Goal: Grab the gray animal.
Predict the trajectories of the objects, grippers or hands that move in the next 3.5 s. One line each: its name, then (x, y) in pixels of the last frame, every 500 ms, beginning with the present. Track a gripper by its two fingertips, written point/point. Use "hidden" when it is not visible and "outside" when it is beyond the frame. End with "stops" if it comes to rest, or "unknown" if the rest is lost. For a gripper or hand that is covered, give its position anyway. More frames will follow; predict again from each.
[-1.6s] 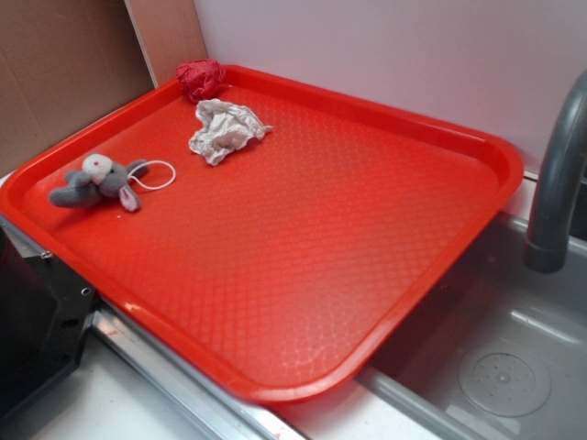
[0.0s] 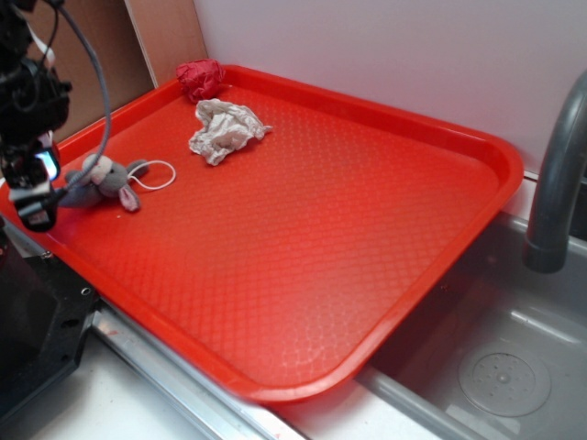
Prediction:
gray plush bunny: (99, 183) (99, 183) (99, 183) (99, 183) (99, 183) (100, 184) (104, 185) (112, 181)
robot's right gripper: (55, 181)/(55, 219) (45, 195)/(47, 235) (26, 185)/(21, 228) (25, 187)/(22, 228) (25, 164)/(21, 203) (58, 127)/(52, 165) (119, 174)/(111, 212) (120, 180)/(116, 208)

